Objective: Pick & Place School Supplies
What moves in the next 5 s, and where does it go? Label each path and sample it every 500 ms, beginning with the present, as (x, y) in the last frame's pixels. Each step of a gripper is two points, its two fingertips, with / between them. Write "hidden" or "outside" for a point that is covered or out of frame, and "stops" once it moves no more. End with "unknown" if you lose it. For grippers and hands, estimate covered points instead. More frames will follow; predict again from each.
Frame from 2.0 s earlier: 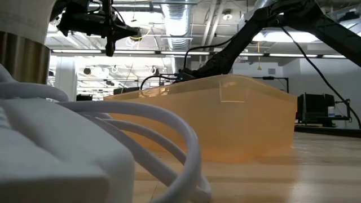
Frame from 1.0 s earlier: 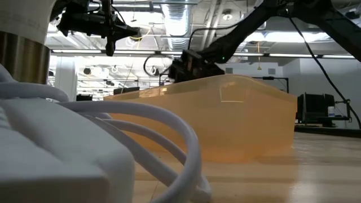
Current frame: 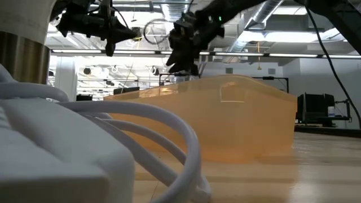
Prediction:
yellow highlighter: hidden hidden hidden hidden hidden hidden hidden (156, 82) (120, 24) hidden hidden
robot's left gripper: (137, 36)/(137, 36) (133, 47)/(133, 47) (125, 58)/(125, 58) (125, 59)/(125, 58) (124, 61)/(124, 61) (123, 61)/(123, 61) (124, 61)/(124, 61) (124, 61)/(124, 61) (120, 63)/(121, 63) (111, 49)/(111, 49) (112, 43)/(112, 43)
robot's right gripper: (166, 65)/(168, 71) (170, 89)/(174, 94) (163, 100)/(169, 105) (159, 115)/(164, 119) (162, 131)/(167, 135) (167, 134)/(167, 134) (161, 122)/(162, 123) (149, 82)/(149, 83) (116, 21)/(116, 23) outside outside

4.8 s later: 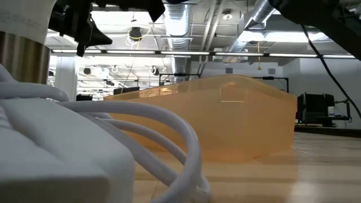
yellow highlighter: hidden hidden hidden (111, 8) (124, 8) (129, 10) (133, 15) (133, 14) (130, 12) (128, 10) (126, 9)
robot's left gripper: (112, 43)/(112, 43) (113, 39)/(113, 39) (111, 30)/(111, 29) (111, 28)/(111, 28) (120, 12)/(120, 11) (129, 19)/(129, 16) (129, 19)/(126, 7) (130, 20)/(128, 9) (130, 19)/(128, 9) (133, 19)/(131, 9) (132, 17)/(130, 7)
robot's right gripper: outside outside outside outside/(109, 0) (122, 4)/(122, 5) (127, 5)/(127, 6) (135, 12)/(134, 13) (132, 9)/(131, 10) (129, 6)/(129, 7) (128, 2)/(128, 4) (125, 1)/(125, 2)

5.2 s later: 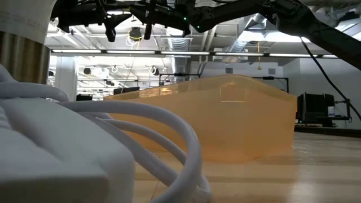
yellow highlighter: (126, 9) (126, 10) (122, 10) (120, 17) (116, 26) (88, 34) hidden hidden hidden hidden hidden
robot's left gripper: (132, 16)/(130, 8) (131, 12)/(131, 10) (129, 10)/(128, 9) (117, 16)/(116, 15) (123, 35)/(123, 33) (89, 43)/(89, 40) outside outside outside outside (126, 38)/(127, 25)
robot's right gripper: (125, 1)/(125, 2) (125, 1)/(125, 2) outside/(131, 13) (147, 6)/(144, 16) (159, 3)/(156, 12) outside/(157, 4) outside outside outside outside outside

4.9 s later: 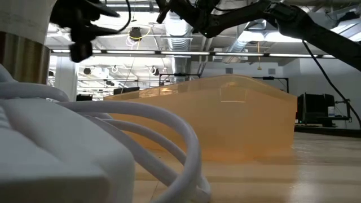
robot's left gripper: (118, 32)/(118, 18) (135, 42)/(137, 33) (125, 72)/(127, 65) (125, 77)/(126, 70) (120, 95)/(121, 90) (94, 110)/(89, 105) (75, 125)/(64, 121) (86, 125)/(76, 123) (81, 130)/(70, 128) (78, 143)/(66, 141) (80, 146)/(69, 145)
robot's right gripper: outside outside outside outside/(163, 5) (172, 24)/(171, 31) (182, 24)/(180, 30) (182, 23)/(180, 29) stops

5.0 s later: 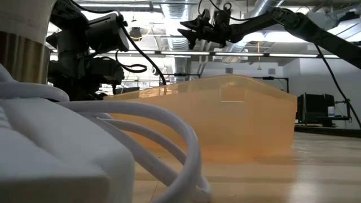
robot's left gripper: (80, 146)/(69, 145) (69, 150)/(61, 149) (69, 141)/(68, 141) (70, 115)/(70, 115) (73, 99)/(73, 99) (86, 124)/(82, 119) (83, 148)/(81, 145) (92, 143)/(92, 142) (77, 89)/(77, 89) (48, 72)/(48, 71) (92, 113)/(92, 113)

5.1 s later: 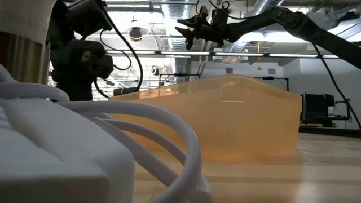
robot's left gripper: (90, 114)/(90, 114) (82, 114)/(82, 114) (75, 132)/(75, 132) (69, 139)/(69, 139) (65, 140)/(65, 140) (40, 146)/(40, 146) (30, 96)/(32, 93) (74, 86)/(76, 78) (99, 90)/(88, 80) (91, 104)/(73, 94) (85, 111)/(65, 102)
robot's right gripper: (178, 20)/(175, 26) (179, 21)/(177, 27) (180, 22)/(177, 27) (181, 23)/(179, 28) (181, 23)/(179, 29) (183, 26)/(181, 31) (184, 26)/(182, 32) (183, 25)/(181, 30) (182, 24)/(180, 30) (180, 22)/(178, 28) (180, 21)/(178, 28)

